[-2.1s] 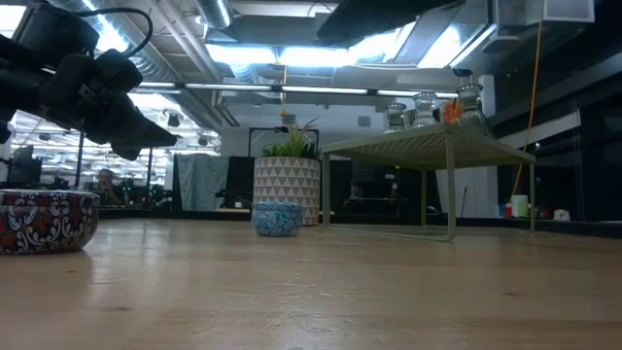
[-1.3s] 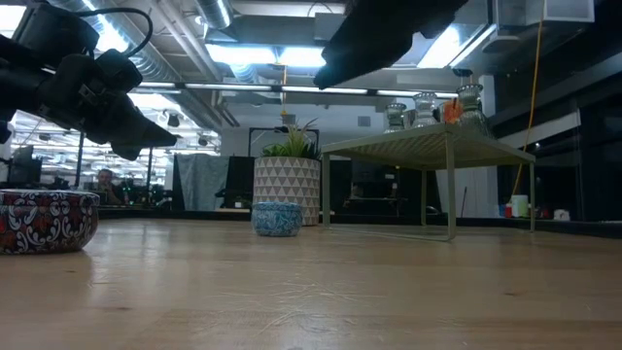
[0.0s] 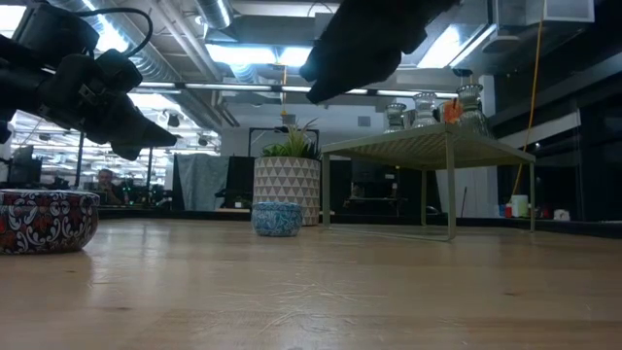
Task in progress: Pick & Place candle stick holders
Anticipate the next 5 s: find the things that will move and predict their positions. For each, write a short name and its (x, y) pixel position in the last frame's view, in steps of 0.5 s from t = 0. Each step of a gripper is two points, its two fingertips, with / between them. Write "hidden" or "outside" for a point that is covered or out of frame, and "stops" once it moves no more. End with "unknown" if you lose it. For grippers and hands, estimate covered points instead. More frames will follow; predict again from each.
robot's right gripper: (303, 80)/(310, 100) (313, 56)/(313, 81) (334, 11)/(330, 55) (415, 23)/(411, 89) outside/(381, 101) (276, 138)/(329, 152) (258, 212)/(300, 210) (252, 199)/(295, 200) stops

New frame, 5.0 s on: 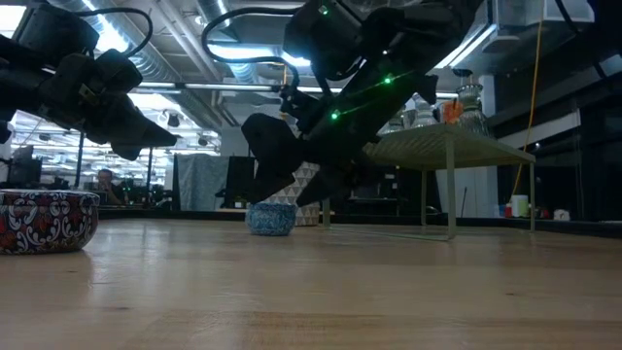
blue patterned candle tin: (270, 220) (266, 220) (265, 220) (255, 219) (239, 219) (232, 219) stops
robot's right gripper: (254, 201)/(298, 204) (247, 212)/(290, 214) (247, 211)/(286, 211) (255, 214)/(282, 213) (248, 233)/(274, 232) (255, 250)/(274, 249) (227, 230)/(264, 235) (223, 216)/(266, 214) (227, 211)/(262, 202) (215, 204)/(246, 198) (208, 213)/(238, 206)

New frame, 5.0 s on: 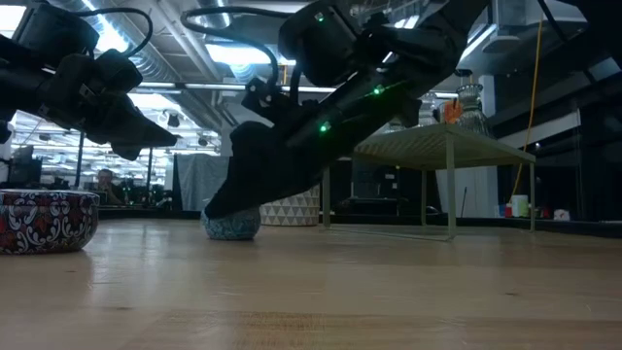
blue patterned candle tin: (230, 219) (224, 218) (205, 175) (177, 94) (197, 1) hidden (369, 20) (375, 89) (371, 116) (371, 122) (370, 124)
robot's right gripper: (208, 214)/(239, 207) (210, 210)/(233, 207) (195, 202)/(225, 208) (141, 72)/(180, 103) outside outside (363, 6)/(381, 13) (363, 86)/(387, 87) (360, 111)/(385, 111) (359, 119)/(385, 122) (357, 122)/(386, 126)

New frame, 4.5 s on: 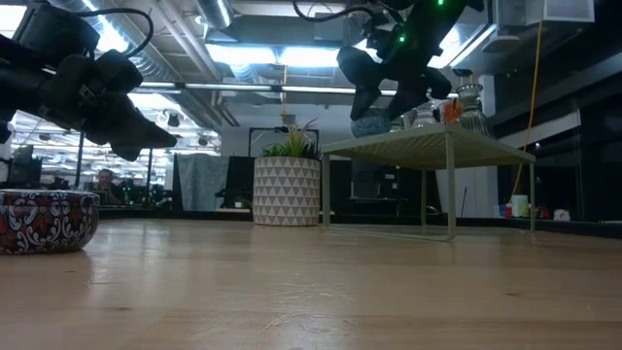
blue patterned candle tin: (371, 122) (370, 124) (364, 127) (360, 128) (360, 128) (360, 128) (360, 128) (360, 128) (360, 128) (353, 129) (350, 129)
clear ribbed glass holder: (425, 113) (424, 113) (420, 114) (419, 114) (419, 114) (419, 114) (419, 114) (419, 114) (419, 114) (414, 115) (411, 115)
robot's right gripper: (359, 120)/(385, 122) (357, 122)/(386, 126) (349, 117)/(380, 124) (347, 34)/(374, 52) outside outside outside/(568, 75) outside/(534, 87) (528, 129)/(475, 133) (517, 124)/(463, 131) (547, 107)/(477, 116)

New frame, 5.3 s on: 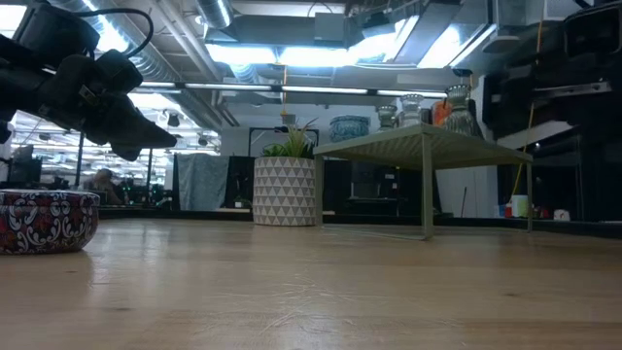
robot's left gripper: (174, 143)/(174, 143) (174, 143)/(174, 143) (174, 143)/(174, 143) (172, 144)/(172, 144) (172, 144)/(172, 144) (187, 113)/(187, 112) (191, 102)/(191, 100) (198, 92)/(191, 74) (213, 86)/(201, 66) (150, 96)/(128, 68) (113, 161)/(81, 131)
robot's right gripper: (600, 76)/(506, 90) (577, 76)/(498, 92) (600, 77)/(515, 95) (602, 82)/(517, 98) stops

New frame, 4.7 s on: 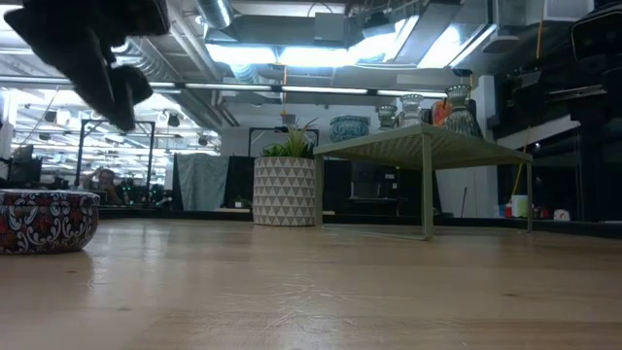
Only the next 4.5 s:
red floral candle tin: (39, 222) (39, 222) (41, 223) (56, 222) (123, 221) (190, 212) (257, 171) (323, 131) (379, 94) (384, 88)
robot's left gripper: (130, 128)/(107, 102) (95, 177)/(53, 142) (81, 214)/(1, 195) (100, 217)/(14, 223) (139, 228)/(83, 237) (211, 211)/(183, 218) (283, 165)/(274, 171) (342, 126)/(345, 134) (377, 91)/(389, 94) (380, 96)/(392, 91)

